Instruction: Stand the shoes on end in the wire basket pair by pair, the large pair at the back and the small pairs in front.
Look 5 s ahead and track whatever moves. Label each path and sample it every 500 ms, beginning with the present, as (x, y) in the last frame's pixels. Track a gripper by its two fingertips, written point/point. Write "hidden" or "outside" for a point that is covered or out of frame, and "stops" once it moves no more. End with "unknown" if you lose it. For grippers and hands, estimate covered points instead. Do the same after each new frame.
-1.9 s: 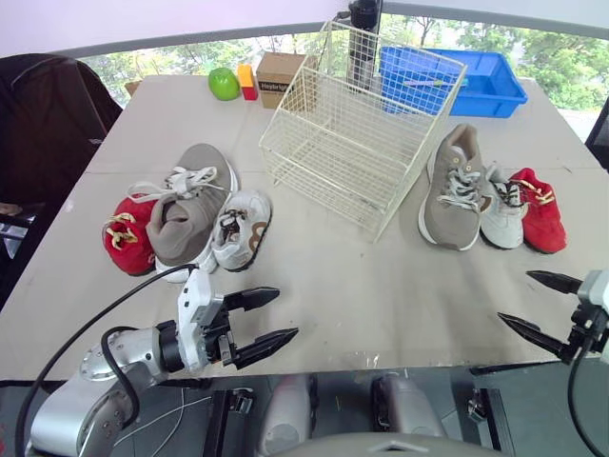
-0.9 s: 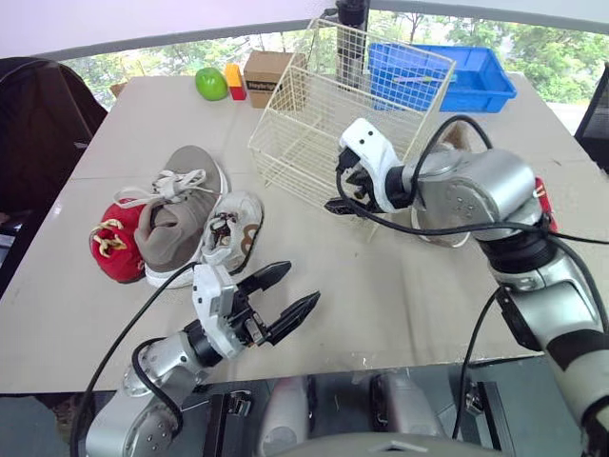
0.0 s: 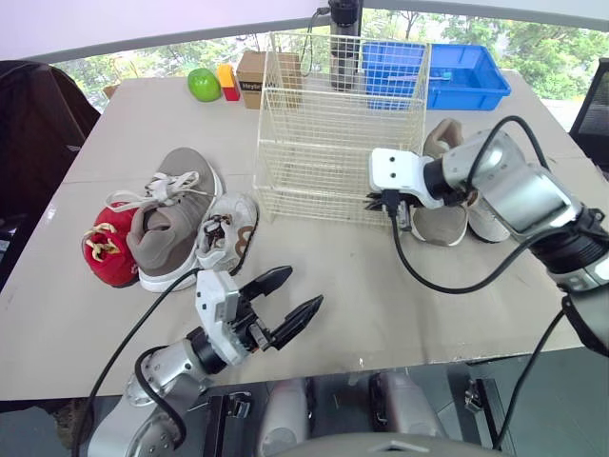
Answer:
cream wire basket: (341, 133) (333, 151) (334, 152) (339, 149) stops
large taupe sneaker: (184, 215) (184, 215) (184, 215) (184, 215) (184, 215) (184, 215) (184, 215) (184, 215) (110, 86) (325, 53) (420, 83)
left gripper: (292, 268)/(324, 295) (274, 268)/(306, 296) (267, 268)/(302, 295) (262, 267)/(297, 292) (255, 268)/(291, 292) (160, 266)/(210, 267) (119, 246)/(179, 248) (139, 237)/(175, 236) (84, 103)/(99, 104) (265, 60)/(281, 82) (346, 85)/(353, 112)
right gripper: (366, 196)/(364, 208) (362, 222)/(360, 233) (364, 223)/(362, 234) (374, 216)/(372, 228) (364, 214)/(364, 230) (354, 161)/(345, 224) (341, 184)/(330, 249) (339, 191)/(328, 257) (336, 125)/(319, 194) (379, 24)/(363, 56) (417, 30)/(415, 64)

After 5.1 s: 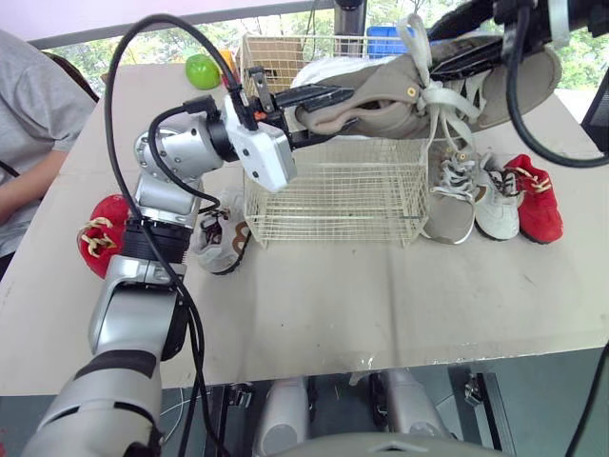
large taupe sneaker: (428, 90) (409, 70) (380, 63) (345, 68) (299, 15) (301, 47) (310, 72) (313, 76) stops
large taupe sneaker: (447, 185) (447, 185) (447, 185) (447, 185) (447, 185) (447, 185) (447, 185) (447, 185) (447, 185) (452, 187) (462, 169)
left gripper: (354, 91)/(358, 118) (271, 52)/(290, 61) (298, 82)/(310, 84) (332, 82)/(337, 87) (273, 15)/(278, 22) (281, 45)/(285, 55) (281, 76)/(300, 101) (315, 159)/(332, 180) (350, 223)/(367, 251) (345, 224)/(365, 251) (343, 222)/(363, 248)
right gripper: (423, 36)/(425, 73) (426, 23)/(425, 42) (409, 26)/(403, 39) (391, 54)/(379, 71) (435, 94)/(402, 129) (461, 126)/(418, 172) (475, 145)/(431, 192) (498, 150)/(456, 178) (459, 174)/(451, 185) (461, 173)/(457, 180) (480, 154)/(477, 160)

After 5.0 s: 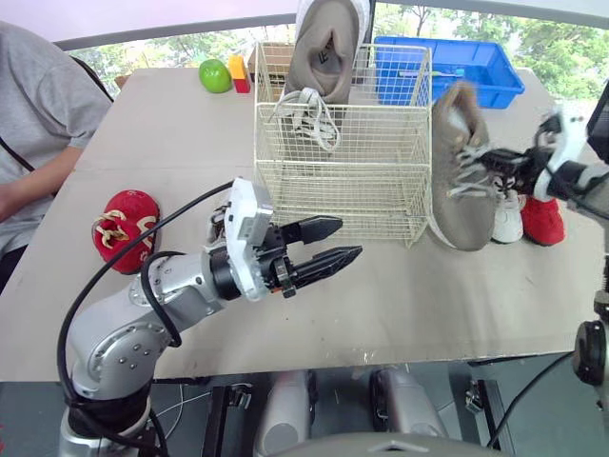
large taupe sneaker: (462, 169) (457, 5) (412, 19) (468, 57) (470, 159) (444, 188) (446, 189) (450, 193) (461, 203) stops
small white shoe: (501, 201) (457, 100) (436, 122) (453, 138) hidden (481, 185) (486, 185) (492, 184) (504, 186) stops
small red shoe: (533, 204) (522, 197) (529, 200) (529, 200) (529, 200) (529, 200) (528, 202) (529, 204) (538, 208) stops
left gripper: (343, 222)/(363, 248) (326, 195)/(349, 214) (313, 198)/(337, 214) (320, 188)/(344, 205) (325, 189)/(348, 205) (325, 192)/(348, 208) (321, 199)/(345, 216) (318, 204)/(342, 222) (320, 203)/(345, 221) (325, 207)/(349, 225) (327, 206)/(352, 223)
right gripper: (480, 154)/(477, 160) outside (447, 0)/(445, 0) (502, 29)/(499, 37) (483, 138)/(480, 144) (444, 168)/(441, 173) (444, 173)/(441, 179) (446, 180)/(444, 187) (461, 193)/(459, 200) (473, 191)/(468, 201) (491, 145)/(469, 163)

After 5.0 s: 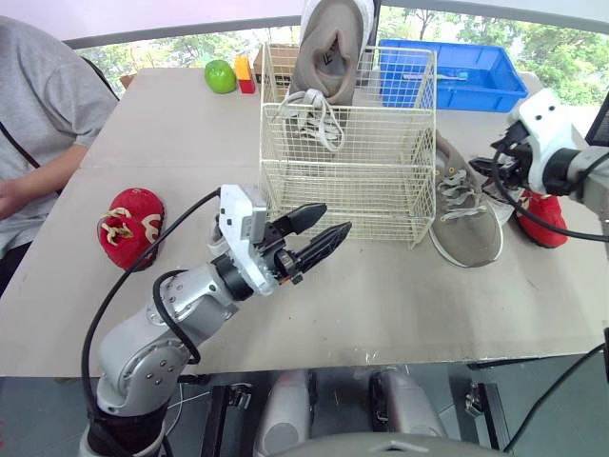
large taupe sneaker: (315, 78) (315, 78) (315, 78) (315, 78) (306, 79) (303, 79) (306, 78) stops
large taupe sneaker: (462, 201) (458, 193) (455, 198) (456, 198) (472, 108) (460, 55) (421, 67) (383, 79) stops
small white shoe: (228, 233) (228, 233) (228, 233) (228, 233) (228, 233) (228, 233) (228, 233) (228, 233) (219, 217) (210, 200) (292, 166)
small white shoe: (502, 189) (492, 185) (492, 185) (492, 185) (486, 182) (484, 181) (487, 182) stops
small red shoe: (540, 208) (530, 203) (530, 203) (530, 203) (525, 198) (524, 196) (527, 198) stops
left gripper: (327, 206)/(352, 223) (331, 200)/(358, 219) (333, 205)/(358, 226) (330, 209)/(355, 230) (333, 202)/(359, 224) (319, 198)/(345, 219) (293, 200)/(318, 219) (267, 203)/(290, 219) (236, 205)/(255, 215) (206, 207)/(220, 211) (261, 172)/(270, 181)
right gripper: (491, 145)/(469, 163) (459, 172)/(455, 180) (455, 175)/(448, 185) (452, 174)/(449, 183) (484, 70)/(481, 74) (490, 19)/(479, 26) (462, 50)/(439, 66) (435, 81)/(400, 105) (415, 121)/(389, 161) (394, 160)/(377, 218) (373, 86)/(359, 160)

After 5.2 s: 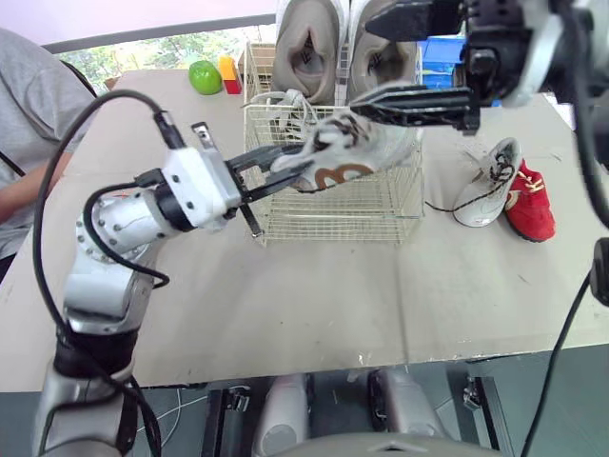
small white shoe: (349, 148) (369, 187) (377, 197) (360, 171) (343, 145) (311, 109) (289, 107) (294, 142) (295, 144) (297, 144) (304, 145)
left gripper: (306, 148)/(313, 163) (325, 169)/(327, 188) (335, 169)/(336, 186) (332, 161)/(335, 171) (329, 152)/(335, 156) (293, 117)/(300, 122) (268, 113)/(275, 119) (254, 134)/(271, 150) (255, 133)/(285, 160) (276, 123)/(309, 142) (280, 128)/(293, 137)
right gripper: (364, 26)/(349, 107) (369, 147)/(364, 173) (375, 169)/(371, 178) (367, 147)/(363, 154) (360, 125)/(354, 130) (390, 138)/(373, 169) (415, 158)/(388, 207) (427, 170)/(399, 214) (456, 163)/(423, 196) (440, 165)/(412, 212) (432, 163)/(404, 213)

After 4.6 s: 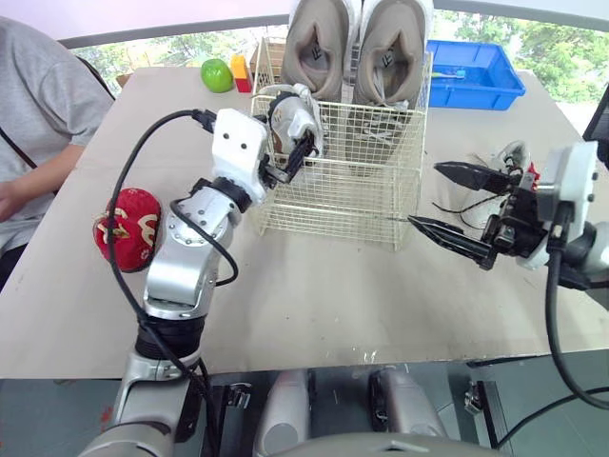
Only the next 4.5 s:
small white shoe: (489, 184) (489, 184) (489, 184) (489, 184) (489, 184) (489, 184) (489, 183) (488, 183) (464, 148) (402, 60)
left gripper: (278, 119)/(311, 136) (281, 130)/(288, 137) (261, 122)/(292, 144) (281, 189)/(304, 211) (317, 213)/(339, 243) (347, 232)/(369, 268) (352, 228)/(376, 263) (357, 223)/(384, 258) (345, 215)/(374, 246) (310, 202)/(340, 224)
right gripper: (434, 166)/(407, 217) (431, 163)/(403, 212) (428, 163)/(402, 211) (495, 173)/(462, 198) (512, 174)/(494, 187) (524, 174)/(518, 178) (514, 174)/(509, 179) (504, 174)/(499, 180) (480, 134)/(476, 140) (437, 32)/(431, 39)

